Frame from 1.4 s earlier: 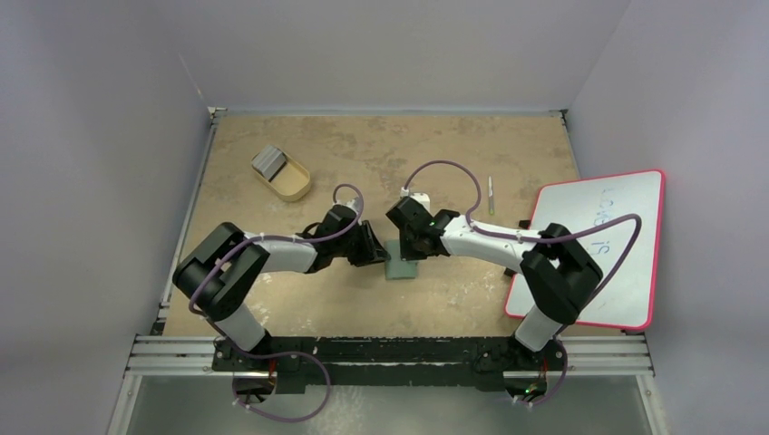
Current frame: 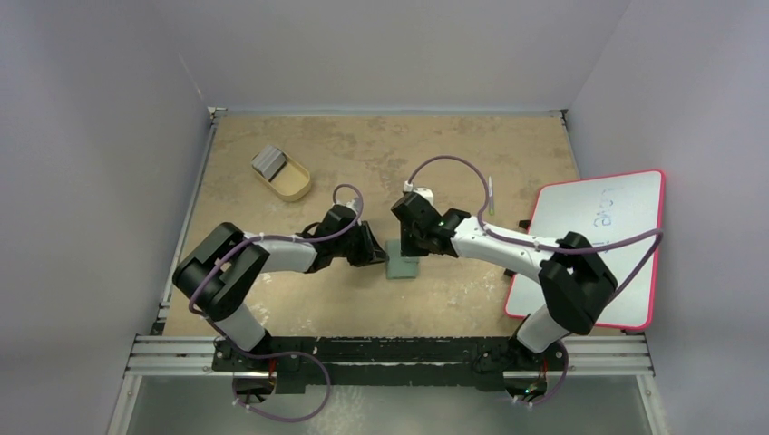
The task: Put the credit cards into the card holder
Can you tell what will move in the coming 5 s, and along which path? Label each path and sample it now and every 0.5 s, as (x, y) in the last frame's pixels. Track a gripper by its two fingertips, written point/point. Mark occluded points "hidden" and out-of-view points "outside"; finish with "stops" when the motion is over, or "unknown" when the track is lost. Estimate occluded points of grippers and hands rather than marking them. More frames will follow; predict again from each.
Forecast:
robot's left gripper: (384, 258)/(388, 257) (386, 250)/(389, 248) (388, 250)/(391, 249) (387, 251)/(390, 249) (387, 251)/(390, 250) (387, 251)/(390, 250) (387, 251)/(390, 250) (393, 244)/(396, 243) (394, 245)/(397, 244) (386, 242)/(391, 241) (378, 252)/(383, 251)

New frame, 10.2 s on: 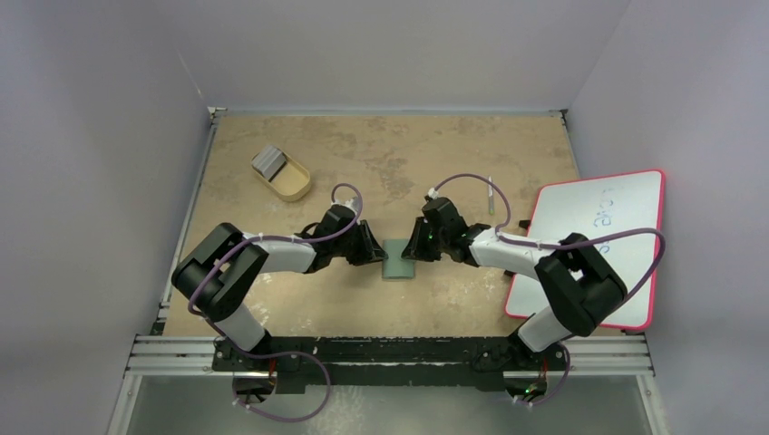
robot's left gripper: (383, 257)/(387, 256) (383, 257)/(387, 256) (383, 257)/(387, 256) (383, 257)/(387, 255) (362, 195)/(377, 191) (306, 179)/(328, 173) (298, 195)/(322, 190) (291, 196)/(317, 189) (286, 192)/(313, 185) (282, 188)/(310, 181) (289, 202)/(316, 195)
robot's right gripper: (403, 255)/(405, 255) (403, 251)/(404, 251) (401, 252)/(401, 252) (400, 253)/(400, 253) (410, 203)/(426, 204) (434, 186)/(469, 190) (440, 190)/(473, 196) (436, 193)/(470, 198) (442, 184)/(476, 189) (445, 184)/(479, 187) (430, 201)/(464, 204)

